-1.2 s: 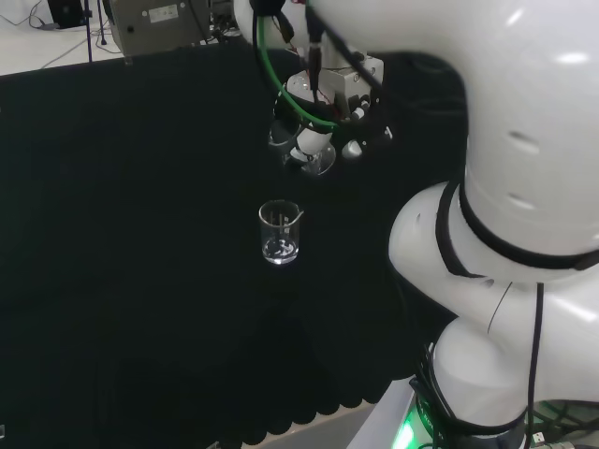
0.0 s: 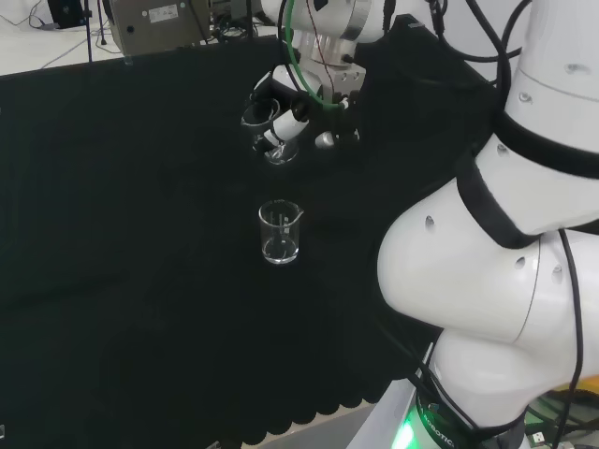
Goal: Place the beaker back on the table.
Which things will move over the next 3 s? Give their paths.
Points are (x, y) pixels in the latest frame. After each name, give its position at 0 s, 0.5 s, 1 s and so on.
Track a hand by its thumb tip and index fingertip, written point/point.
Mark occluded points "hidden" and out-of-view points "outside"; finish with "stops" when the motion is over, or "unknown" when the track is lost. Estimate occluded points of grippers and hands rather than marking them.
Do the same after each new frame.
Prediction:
clear glass beaker: (271, 132) (276, 138) (282, 143) (286, 148) (286, 151) stops
five-fingered robot hand: (259, 147)/(250, 109) (265, 150)/(257, 116) (271, 152)/(264, 123) (275, 155)/(270, 128) (277, 158)/(271, 128) stops

